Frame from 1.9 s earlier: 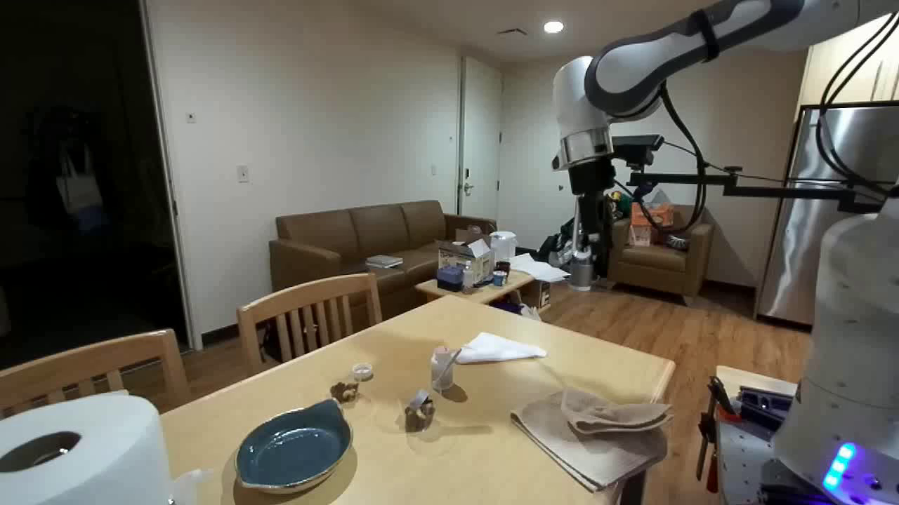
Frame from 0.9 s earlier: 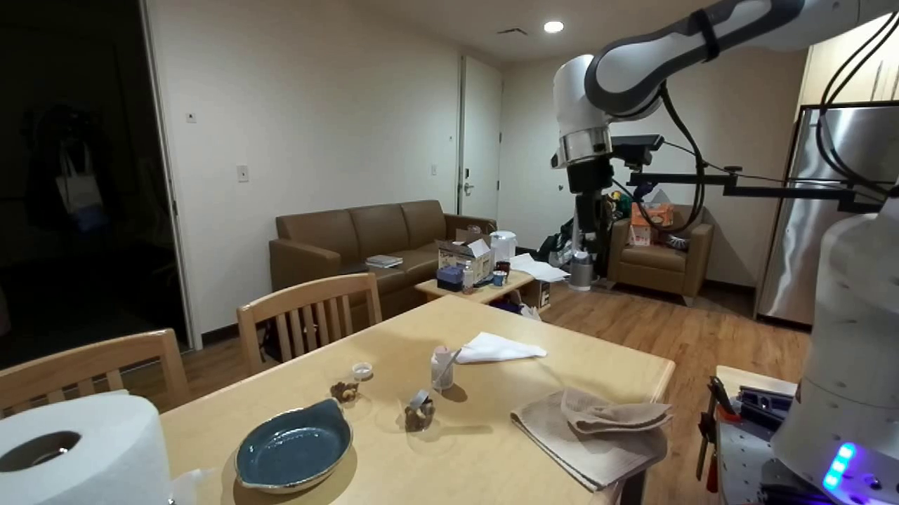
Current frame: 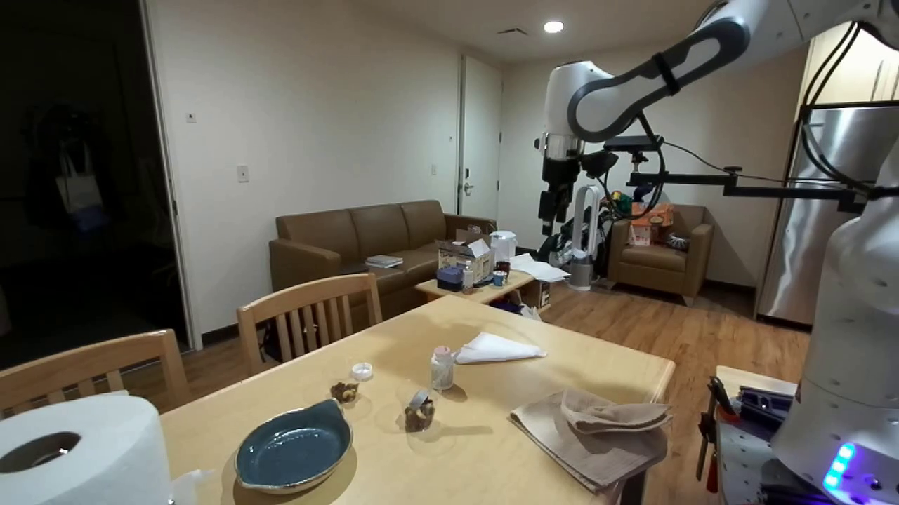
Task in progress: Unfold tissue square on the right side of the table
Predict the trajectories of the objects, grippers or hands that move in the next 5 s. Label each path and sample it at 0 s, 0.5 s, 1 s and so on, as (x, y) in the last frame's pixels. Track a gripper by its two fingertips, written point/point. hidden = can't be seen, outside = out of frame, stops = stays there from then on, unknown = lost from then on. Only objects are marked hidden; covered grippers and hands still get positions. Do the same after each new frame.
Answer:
gripper: (560, 222)/(547, 234) (568, 221)/(565, 235) (568, 221)/(567, 234) (562, 240)/(566, 254) (549, 276)/(563, 290) (545, 278)/(559, 294) (491, 287)/(509, 304) (478, 291)/(496, 307) (477, 297)/(492, 310) (485, 292)/(495, 302) (486, 290)/(496, 299)

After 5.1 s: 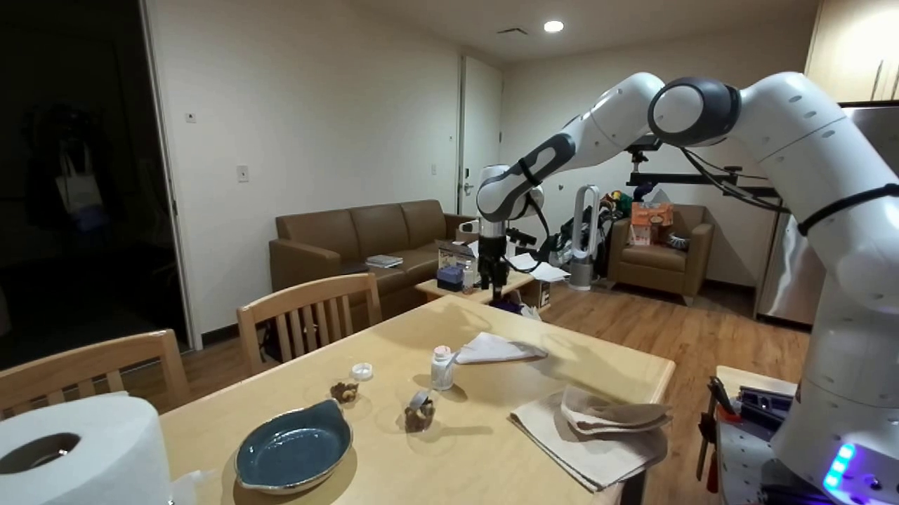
gripper: (486, 290)/(496, 299) (486, 304)/(497, 313) (490, 324)/(500, 332) (489, 326)/(499, 334) (487, 329)/(494, 335) (490, 331)/(493, 333) (490, 330)/(498, 335) (487, 331)/(497, 338) (483, 331)/(495, 340) (479, 325)/(489, 336) (473, 326)/(482, 338)

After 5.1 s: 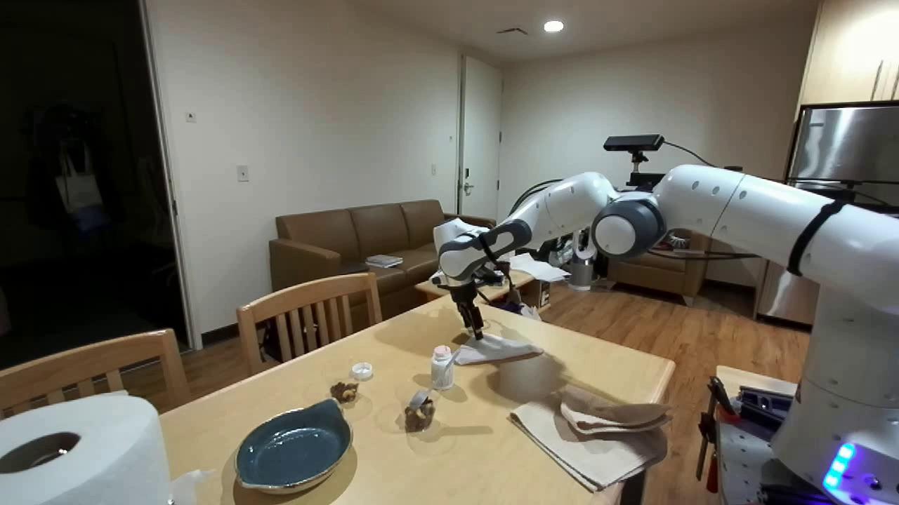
gripper: (470, 327)/(480, 338) (467, 330)/(474, 338) (471, 330)/(478, 338) (475, 328)/(484, 337) (480, 329)/(486, 337) (487, 334)/(489, 337) (491, 336)/(491, 336) (489, 335)/(490, 335) (482, 321)/(482, 321) stops

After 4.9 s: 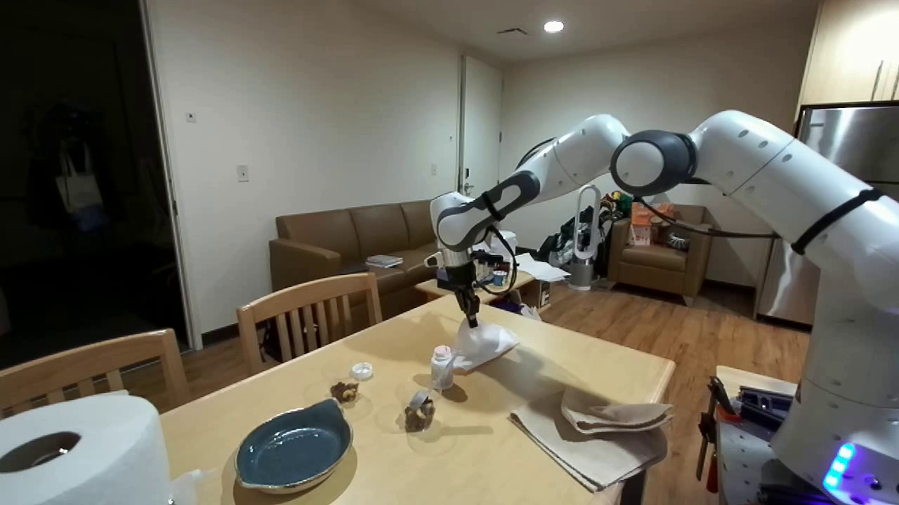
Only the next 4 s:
white tissue: (482, 344) (488, 340) (498, 349) (508, 360) (510, 362) (510, 363) (504, 362) stops
gripper: (474, 326)/(474, 326) (493, 315)/(493, 316) (539, 346)/(540, 347) (548, 351)/(549, 351) (548, 351)/(549, 351) (540, 368)/(542, 369) (529, 378)/(538, 383) (516, 367)/(534, 378) (497, 339)/(515, 353)

